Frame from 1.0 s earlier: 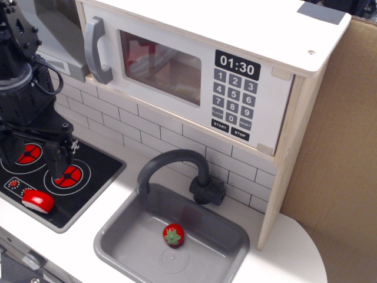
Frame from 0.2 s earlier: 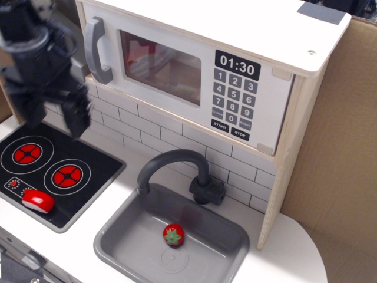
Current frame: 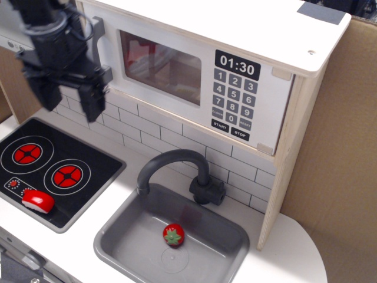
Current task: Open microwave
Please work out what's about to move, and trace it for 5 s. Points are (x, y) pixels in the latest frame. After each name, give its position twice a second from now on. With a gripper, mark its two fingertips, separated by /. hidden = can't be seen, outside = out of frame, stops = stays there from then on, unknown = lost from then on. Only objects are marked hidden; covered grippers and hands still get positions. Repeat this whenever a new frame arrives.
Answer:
white microwave door: (184, 78) (184, 78) (184, 78) (184, 78) (184, 78) (184, 78) (173, 87) (167, 92) stops
black robot gripper: (50, 110)/(92, 122) (69, 85)/(109, 95) (68, 83)/(107, 93) (56, 61)/(95, 69) (60, 57)/(90, 65) (75, 65)/(90, 71) (59, 90)/(71, 95) (33, 79)/(57, 81) (9, 40)/(54, 37) (33, 23)/(78, 19) (42, 33)/(87, 32)

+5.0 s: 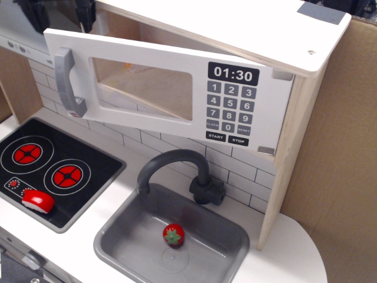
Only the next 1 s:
white microwave door: (167, 92) (159, 106) (151, 151)
black robot gripper: (42, 33)/(87, 32) (40, 83)/(86, 87) (80, 137)/(124, 148)

